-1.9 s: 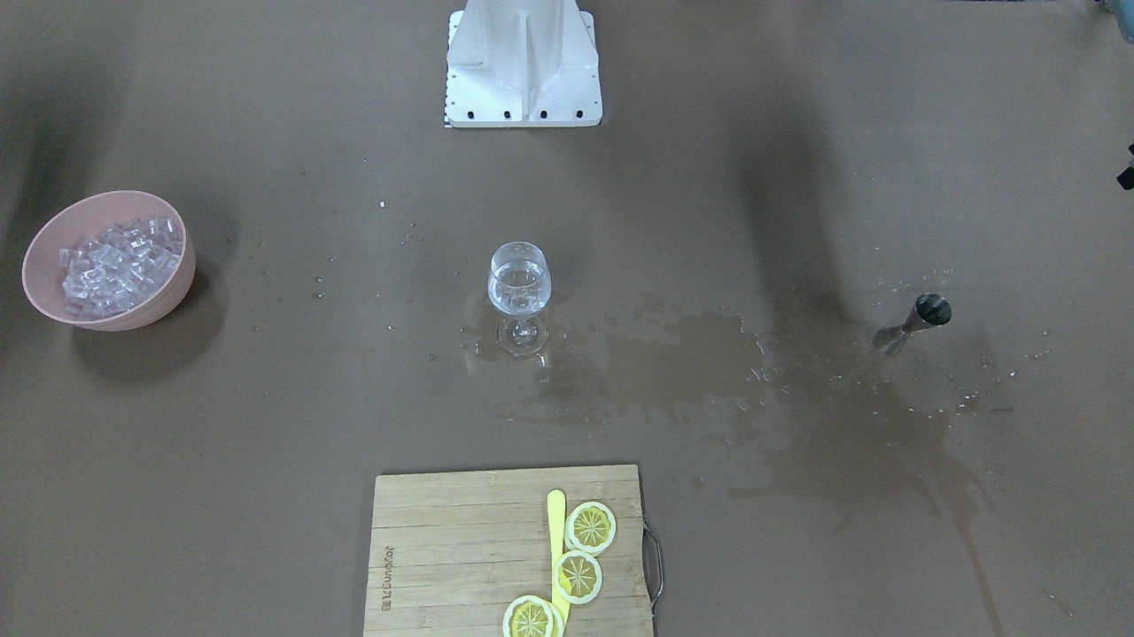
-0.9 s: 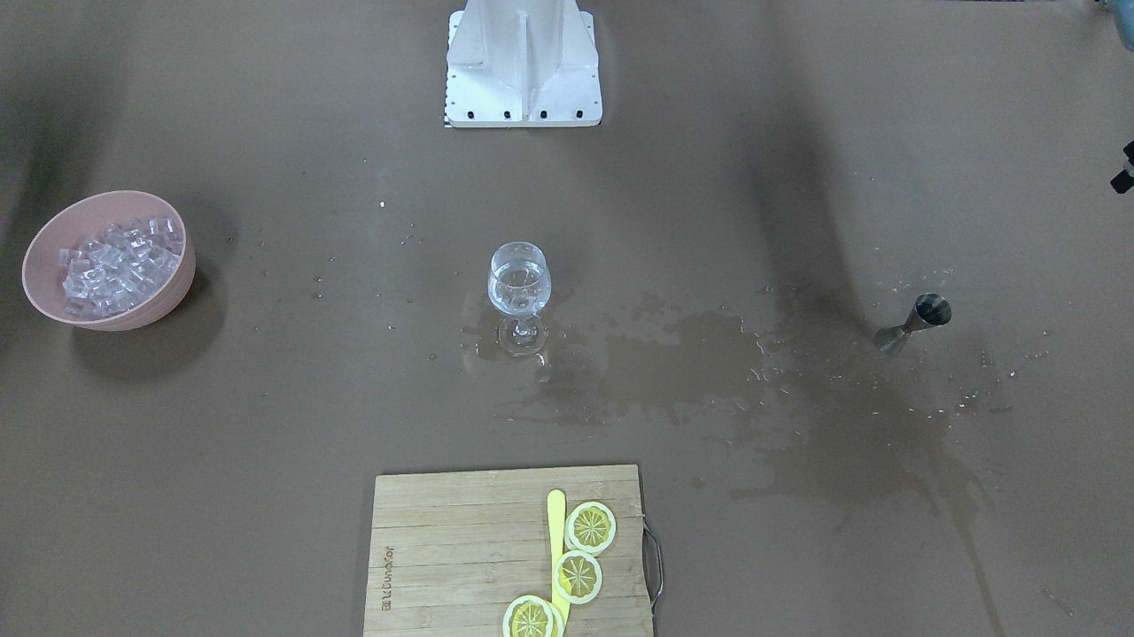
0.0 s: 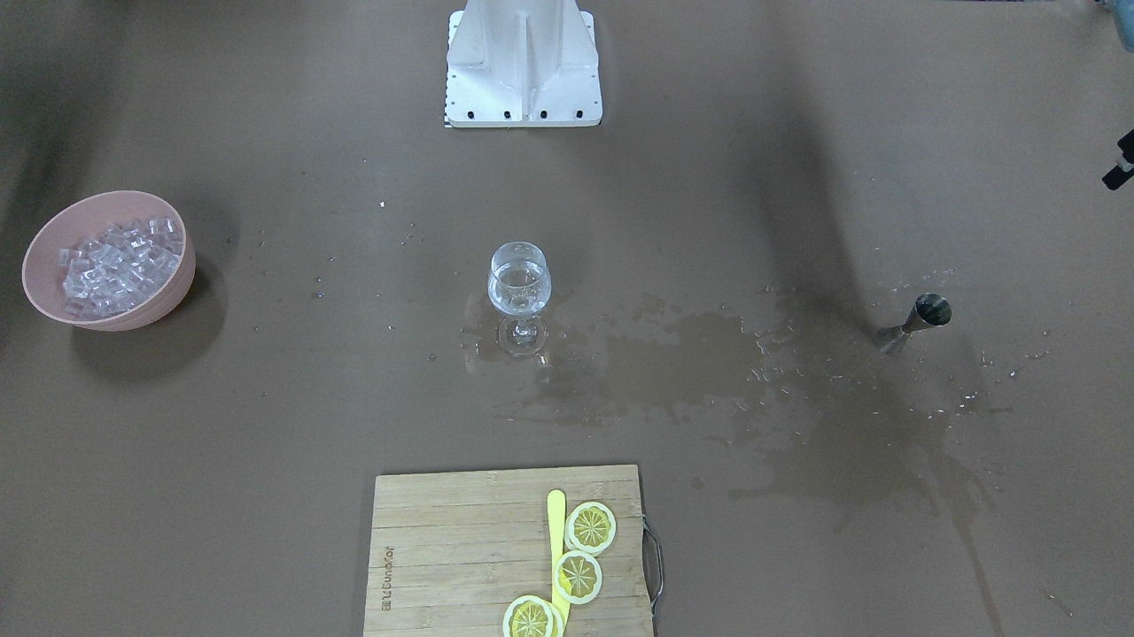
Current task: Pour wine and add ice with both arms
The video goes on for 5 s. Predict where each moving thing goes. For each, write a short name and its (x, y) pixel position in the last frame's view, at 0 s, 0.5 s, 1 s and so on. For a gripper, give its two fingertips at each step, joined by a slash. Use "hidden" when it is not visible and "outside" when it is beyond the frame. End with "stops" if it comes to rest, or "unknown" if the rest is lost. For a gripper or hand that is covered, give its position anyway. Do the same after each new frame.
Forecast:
robot's left gripper: outside/(1108, 188) outside/(1102, 194) (1121, 248)/(1061, 231) (1084, 286)/(1023, 267) (1016, 298)/(957, 279) (973, 297)/(916, 279) (952, 303)/(892, 289) (944, 311)/(885, 303) (920, 330)/(862, 324) (933, 332)/(875, 329) (939, 337)/(880, 335)

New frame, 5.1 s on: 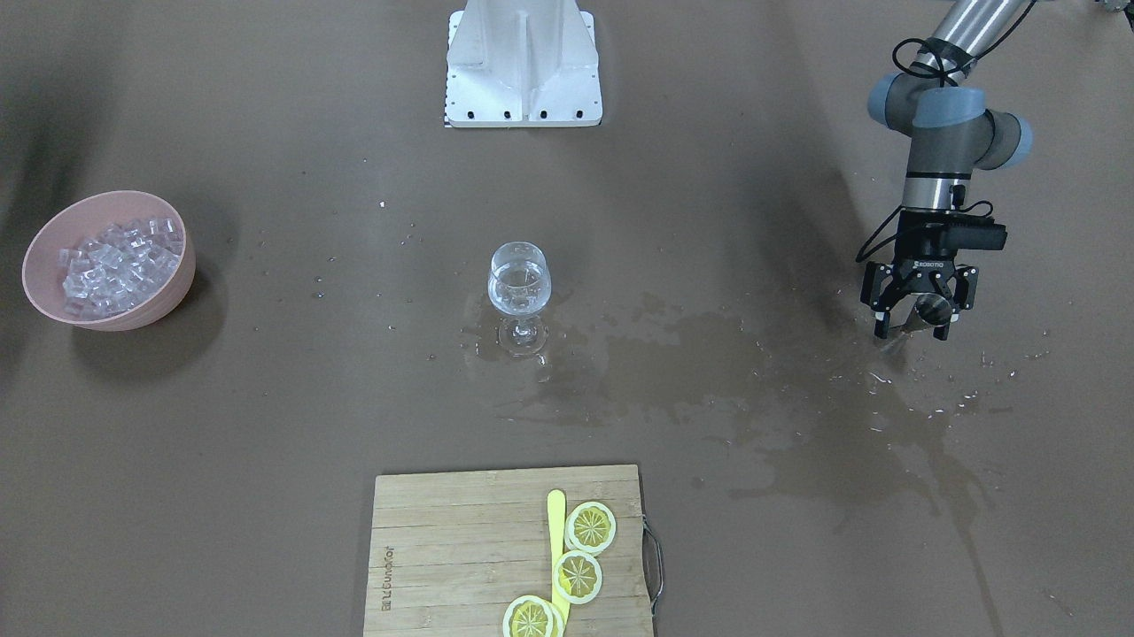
steel jigger: (916, 322) (911, 321) (907, 321) (887, 319) (861, 317) (855, 314) (831, 309) (783, 301) (706, 290) (649, 279) (615, 270)
robot's left gripper: (939, 339)/(880, 337) (927, 345)/(884, 343) (904, 344)/(891, 343) (869, 338)/(855, 335) (851, 340)/(837, 336) (848, 339)/(833, 334) (822, 347)/(806, 341) (784, 333)/(768, 327) (716, 329)/(699, 324) (639, 305)/(622, 300) (604, 289)/(589, 284)

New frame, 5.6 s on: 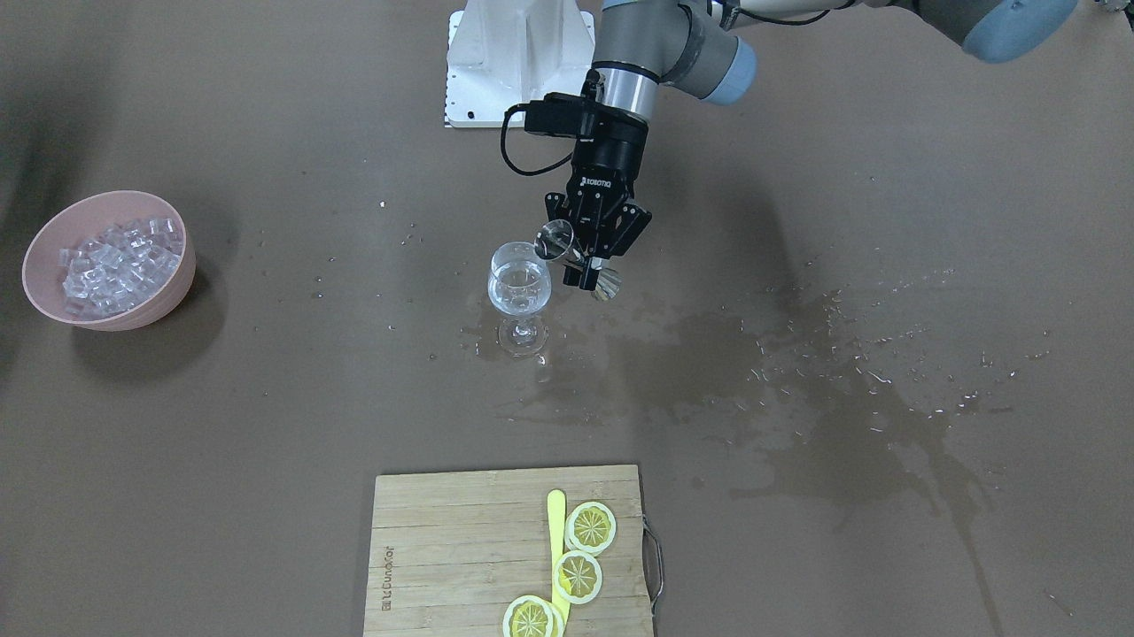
steel jigger: (578, 260) (576, 262) (574, 264) (572, 266) (571, 269) (571, 268) (573, 263) (580, 260) (622, 271) (664, 282) (742, 321)
robot's left gripper: (585, 292)/(572, 288) (589, 295)/(579, 292) (582, 291)/(573, 289) (576, 292)/(570, 290) (580, 301)/(576, 300) (575, 298)/(574, 298) (575, 296)/(576, 296) (581, 285)/(584, 285) (596, 280)/(592, 281) (674, 302)/(657, 302) (734, 353)/(714, 352)

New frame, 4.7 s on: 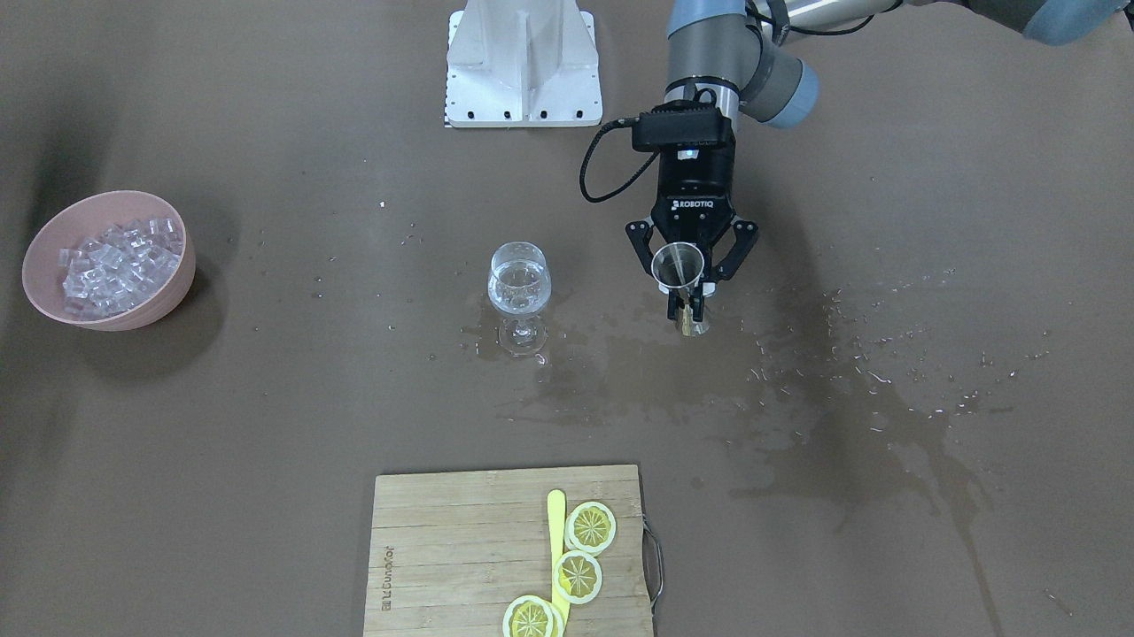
steel jigger: (682, 287) (787, 347) (891, 407) (994, 427) (1024, 422) (1033, 419) (1031, 417) (1024, 414) (1017, 410) stops
robot's left gripper: (695, 321)/(675, 320) (785, 378)/(766, 377) (888, 431)/(872, 430) (994, 450)/(977, 451) (1026, 436)/(1010, 438) (1032, 438)/(1017, 440) (1027, 434)/(1005, 437) (1047, 419)/(984, 427) (1042, 383)/(979, 385) (1102, 357)/(1042, 358) outside/(1074, 310)
robot's right gripper: outside (14, 245)/outside (52, 240)/outside (57, 231)/outside (59, 230)/outside (61, 227)/outside (63, 225)/outside (66, 222)/outside (63, 218)/outside (58, 223)/outside (81, 227)/(5, 243)

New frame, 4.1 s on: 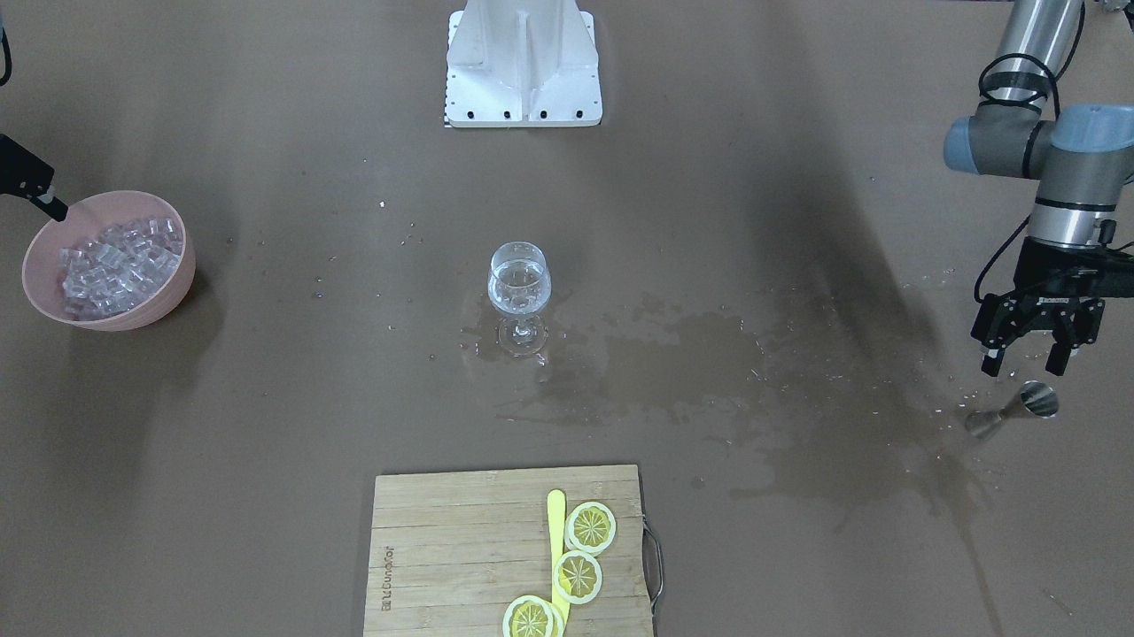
clear ice cube: (112, 260) (112, 260) (112, 260) (112, 260) (112, 260) (112, 260) (126, 251) (142, 241) (235, 234) (385, 230) (496, 232)
robot's left gripper: (1050, 376)/(989, 376) (1121, 347)/(1059, 346) outside/(1075, 292) outside/(1072, 273) stops
robot's right gripper: (60, 219)/outside (59, 228)/outside (93, 225)/(19, 242) (120, 240)/(49, 255) (128, 246)/(64, 260) (138, 256)/(81, 270) (125, 258)/(100, 264) (151, 239)/(125, 247) (296, 228)/(268, 234) (476, 219)/(449, 222) (532, 244)/(504, 247)

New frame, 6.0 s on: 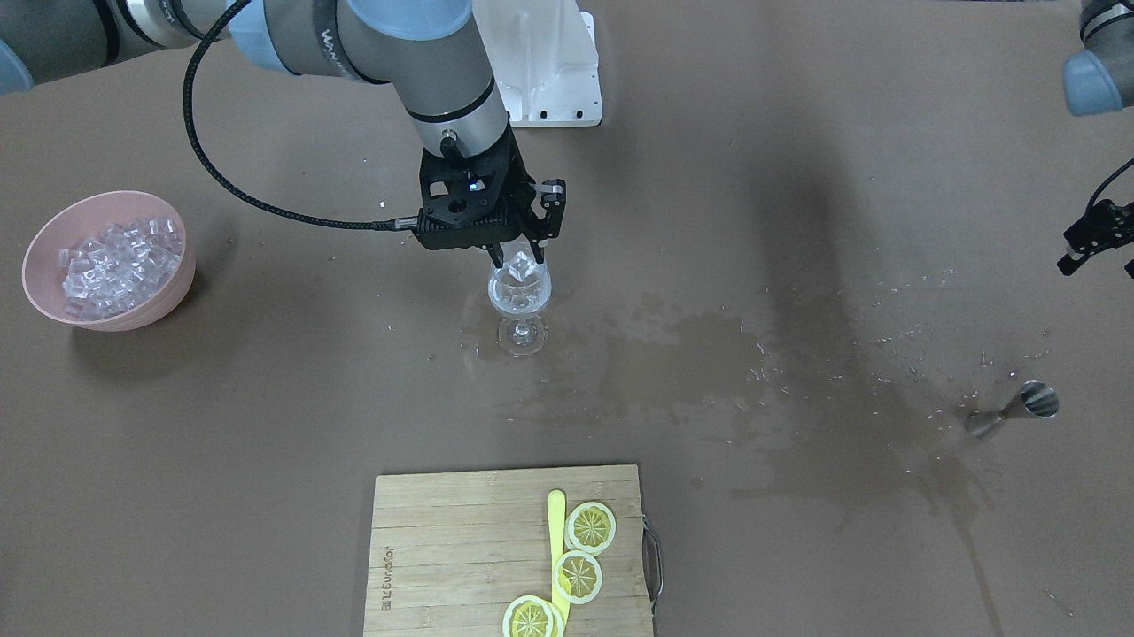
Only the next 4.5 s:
clear ice cube: (519, 267) (519, 278) (519, 289) stops
robot's left gripper: (1128, 275)/(1065, 271) outside/(1071, 270) outside/(1073, 265) outside/(1080, 240) outside/(1123, 235) outside outside outside outside/(1124, 210) outside/(1128, 212)
robot's right gripper: (556, 261)/(503, 267) (379, 273)/(300, 287) (27, 318)/outside outside outside outside outside outside outside outside

